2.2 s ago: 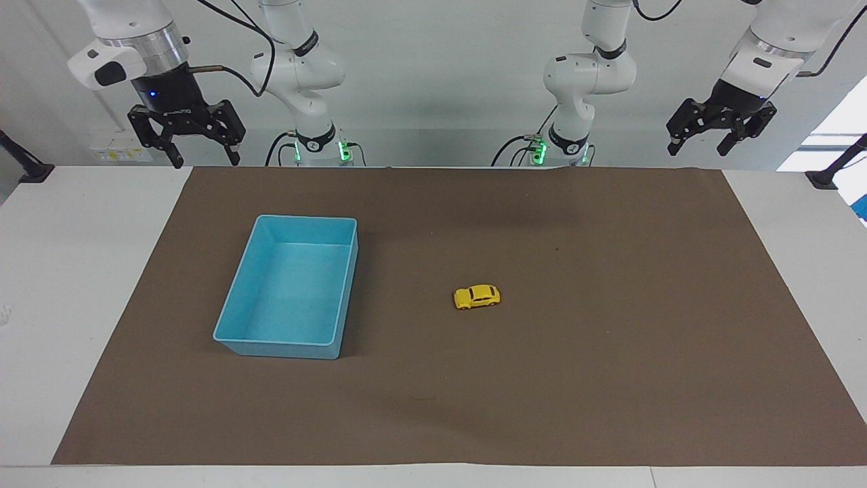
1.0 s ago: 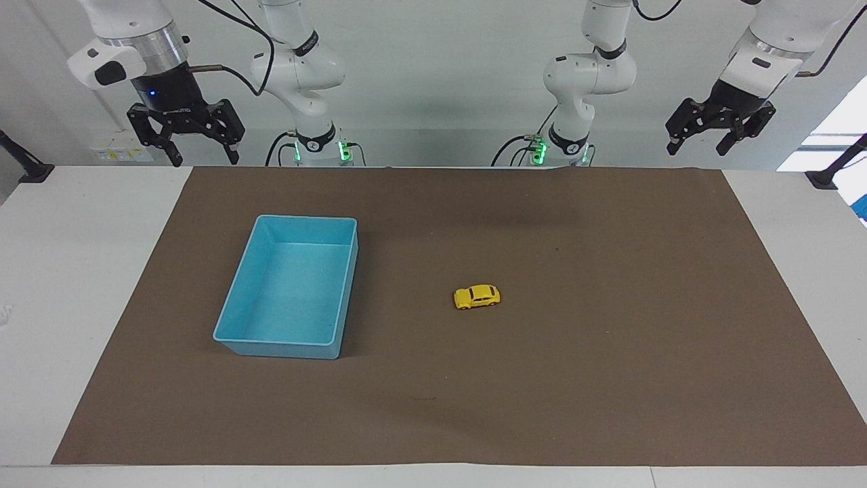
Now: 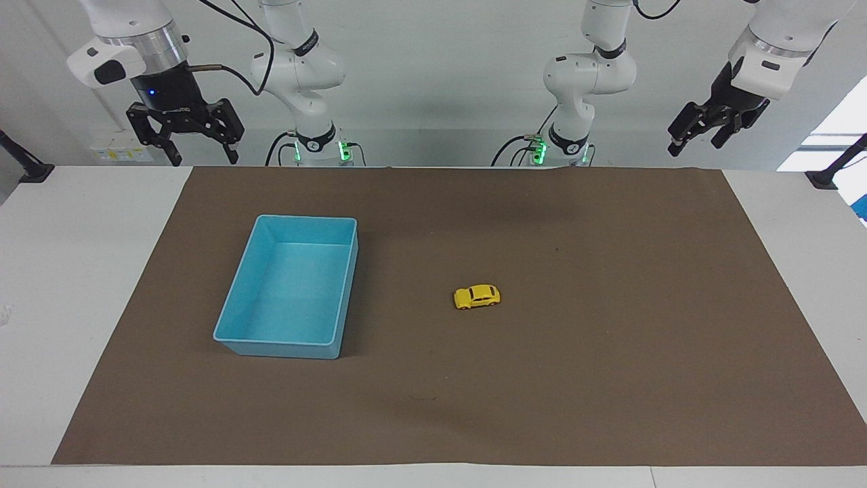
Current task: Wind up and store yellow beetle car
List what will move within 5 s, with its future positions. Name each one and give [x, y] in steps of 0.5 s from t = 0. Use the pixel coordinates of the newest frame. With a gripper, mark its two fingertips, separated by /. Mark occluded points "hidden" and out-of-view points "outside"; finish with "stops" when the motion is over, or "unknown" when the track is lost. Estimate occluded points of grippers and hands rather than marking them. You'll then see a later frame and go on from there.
robot's left gripper: [678, 155]/[713, 142] [684, 159]/[707, 138] [688, 166]/[697, 137] [682, 178]/[682, 147] [650, 203]/[645, 171] [608, 229]/[601, 197] [561, 261]/[552, 228] [523, 289]/[516, 255] [515, 297]/[502, 264] [492, 299]/[482, 267] [484, 306]/[473, 274]

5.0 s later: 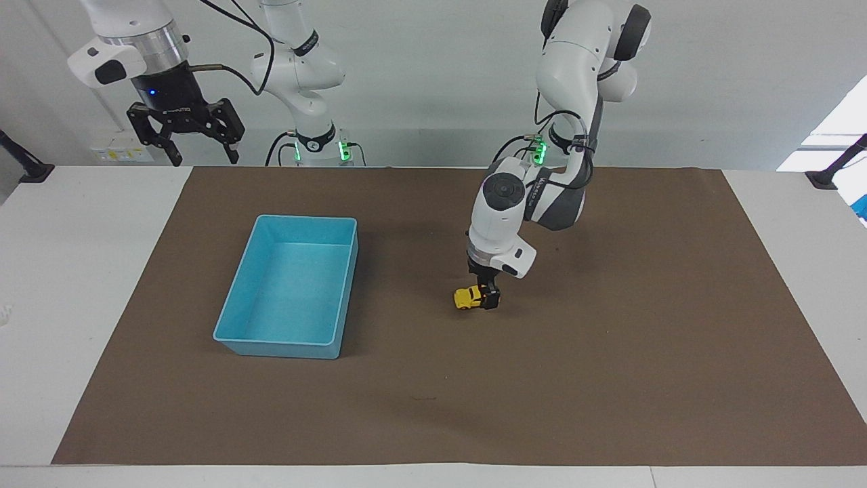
yellow beetle toy car: [477, 296] [477, 296] [477, 296] [478, 298] [478, 300] [478, 300] [483, 299] [496, 298] [519, 300] [533, 302] [536, 303]
robot's left gripper: [483, 306]/[473, 274] [489, 307]/[475, 276] [489, 310]/[475, 278] [488, 310]/[476, 283] [484, 306]/[479, 291] [486, 306]/[481, 291] [496, 306]/[491, 290] [512, 306]/[507, 291] [528, 307]/[523, 292] [540, 309]/[535, 294] [562, 321]/[551, 295]

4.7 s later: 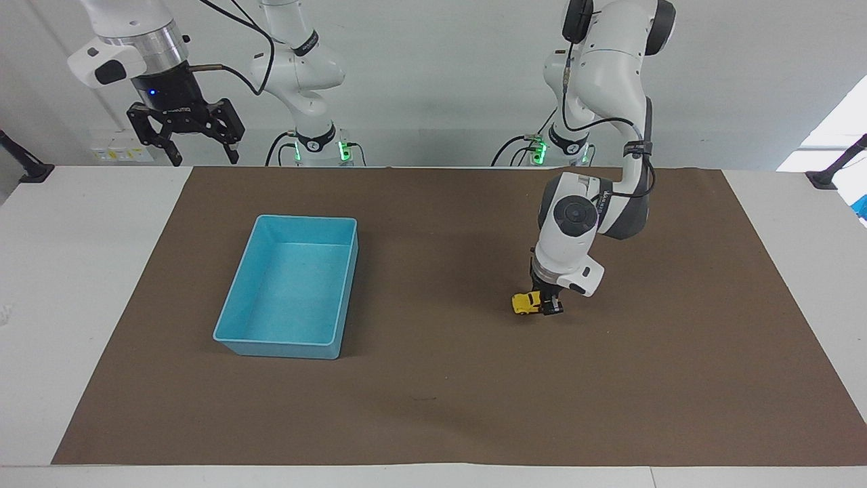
yellow beetle toy car: [535, 302] [537, 303] [457, 303] [374, 302] stops
robot's left gripper: [542, 310]/[536, 294] [571, 324]/[556, 291] [569, 324]/[554, 290] [571, 324]/[556, 290] [592, 320]/[577, 285] [626, 308]/[607, 274] [642, 282]/[631, 248] [655, 272]/[649, 238] [655, 257]/[669, 226] [655, 251]/[685, 230] [644, 235]/[688, 230]
robot's right gripper: [180, 163]/[233, 161] [180, 163]/[233, 161] [180, 163]/[233, 161] [180, 163]/[233, 161] [178, 163]/[231, 161] [196, 160]/[249, 155] [213, 162]/[266, 147] [233, 169]/[276, 143] [268, 180]/[300, 149] [310, 216]/[330, 180] [333, 249]/[347, 212]

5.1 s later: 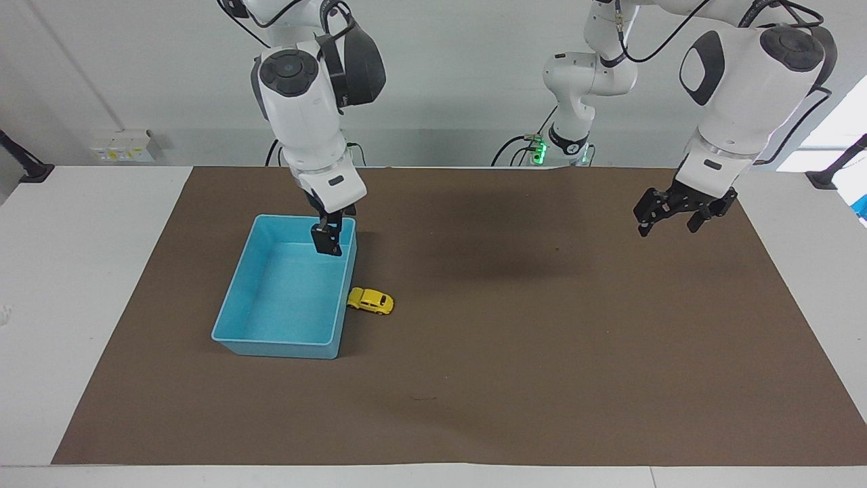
robot's left gripper: [645, 233]/[690, 229] [676, 206]/[723, 203] [697, 195]/[745, 193] [683, 192]/[730, 191] [677, 181]/[723, 180] stops
robot's right gripper: [335, 252]/[349, 215] [342, 266]/[354, 229] [349, 287]/[360, 250] [357, 294]/[365, 258] [360, 300]/[370, 266] [363, 307]/[372, 273] [368, 314]/[375, 281] [367, 313]/[373, 280] [368, 313]/[373, 284] [369, 308]/[372, 292] [379, 307]/[381, 292]

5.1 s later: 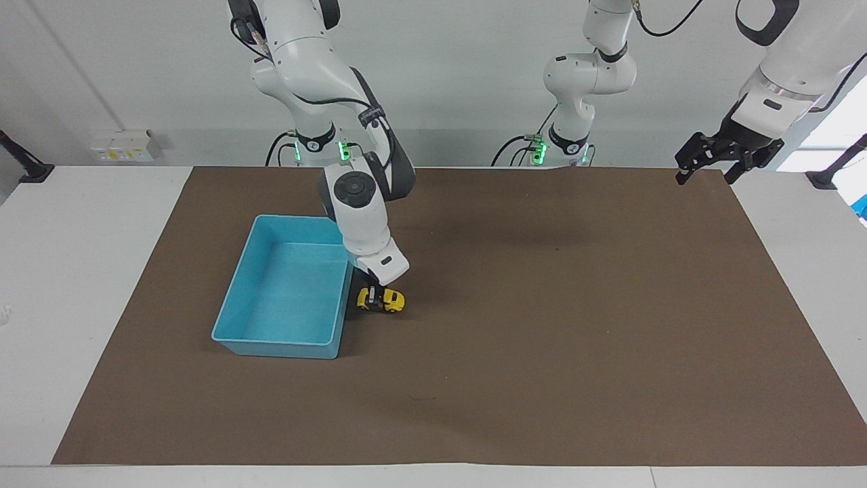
yellow beetle toy car: [381, 300] [387, 298] [387, 295] [375, 278] [351, 270] [323, 270] [296, 267] [295, 269] [298, 273] stops
robot's right gripper: [379, 308]/[382, 292] [386, 307]/[389, 291] [383, 299]/[386, 282] [374, 287]/[377, 270] [351, 279]/[354, 262] [319, 277]/[323, 260] [295, 276]/[298, 259] [294, 277]/[297, 262] [297, 281]/[300, 266] [298, 289]/[301, 274] [300, 290]/[302, 275]

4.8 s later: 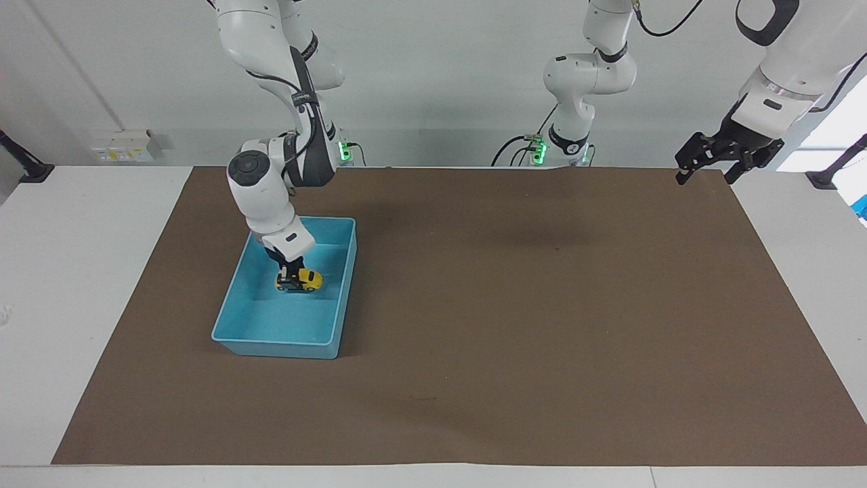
robot's right gripper: [300, 290]/[302, 275] [300, 290]/[302, 275] [298, 295]/[303, 265] [295, 295]/[300, 264] [287, 290]/[293, 257] [279, 281]/[286, 247] [271, 267]/[282, 233] [256, 248]/[270, 214] [239, 232]/[263, 199] [235, 215]/[266, 183] [214, 193]/[260, 169]

